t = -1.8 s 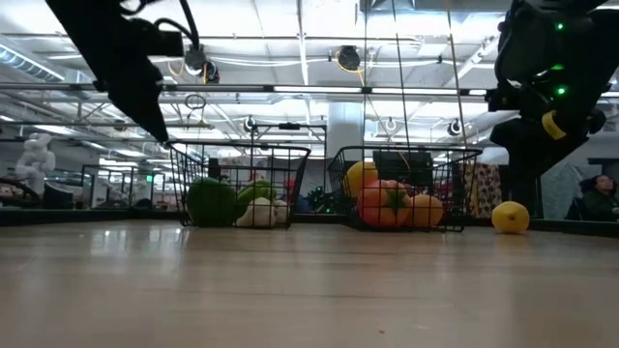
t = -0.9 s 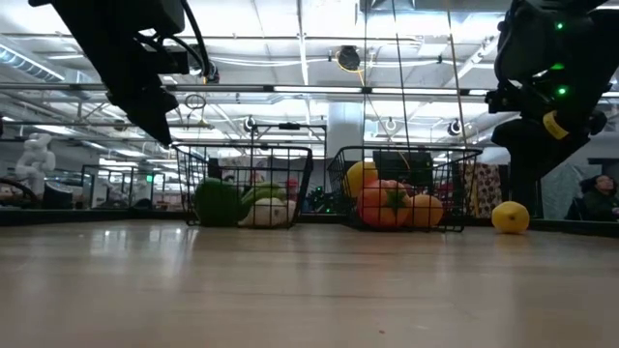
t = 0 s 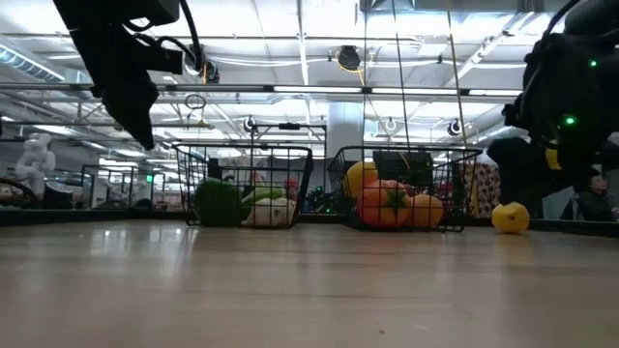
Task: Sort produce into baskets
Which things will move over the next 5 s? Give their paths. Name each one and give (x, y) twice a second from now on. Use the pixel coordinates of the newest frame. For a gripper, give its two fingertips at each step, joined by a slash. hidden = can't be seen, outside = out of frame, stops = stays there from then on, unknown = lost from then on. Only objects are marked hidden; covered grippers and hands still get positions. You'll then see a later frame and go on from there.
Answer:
yellow lemon: (511, 217) (511, 217) (511, 217) (511, 217) (511, 217) (511, 217) (511, 217) (511, 217) (510, 217) (511, 217) (522, 214)
robot's right gripper: (503, 203)/(532, 197) (498, 202)/(530, 196) (495, 210)/(531, 206) (493, 208)/(530, 204) (491, 213)/(527, 208) (488, 216)/(524, 210) (483, 220)/(520, 213) (492, 231)/(528, 223) (490, 229)/(519, 222) (494, 232)/(518, 225) (511, 229)/(532, 221)

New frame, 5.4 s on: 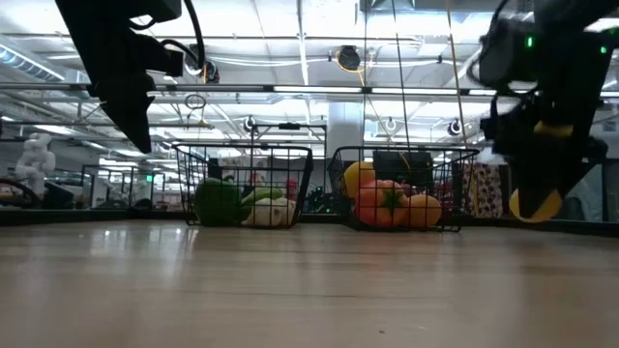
yellow lemon: (535, 203) (444, 96) (437, 111) (429, 127) (430, 165) (435, 200) (437, 209) stops
robot's left gripper: (145, 148)/(148, 152) (153, 147)/(156, 150) (157, 147)/(160, 149) (159, 146)/(163, 148) (165, 145)/(169, 146) (165, 145)/(169, 146) (208, 116)/(212, 118) (244, 53)/(243, 44) (215, 71)/(214, 71) (191, 94)/(190, 94) (156, 52)/(155, 51)
robot's right gripper: (526, 217)/(544, 212) (433, 104)/(443, 119) (382, 50)/(400, 51) (408, 128)/(426, 122) (409, 155)/(428, 149) (408, 157)/(430, 150) (420, 64)/(434, 70) (461, 75)/(458, 78) (483, 116)/(483, 116) (499, 125)/(499, 125) (518, 111)/(518, 111)

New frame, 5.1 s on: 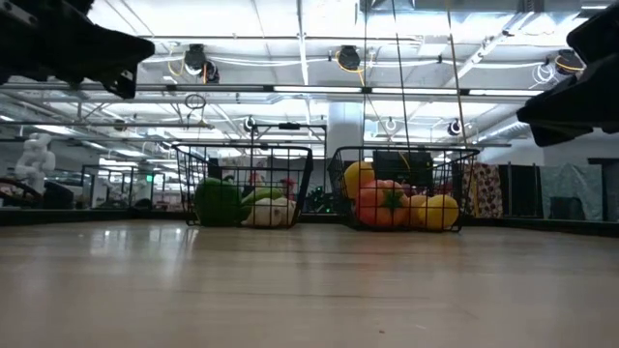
robot's left gripper: (150, 44)/(150, 43) (146, 53)/(146, 53) (144, 55)/(143, 55) (144, 56)/(143, 56) (143, 71)/(143, 71) (161, 83)/(161, 83) (157, 81)/(157, 81) (152, 80)/(152, 80) (152, 81)/(151, 81) stops
robot's right gripper: (520, 114)/(520, 114) (529, 111)/(529, 111) (529, 109)/(529, 109) (522, 99)/(522, 99) (517, 76)/(517, 76) (496, 80)/(496, 80) (486, 96)/(486, 96) (502, 70)/(502, 70) (503, 79)/(503, 79) stops

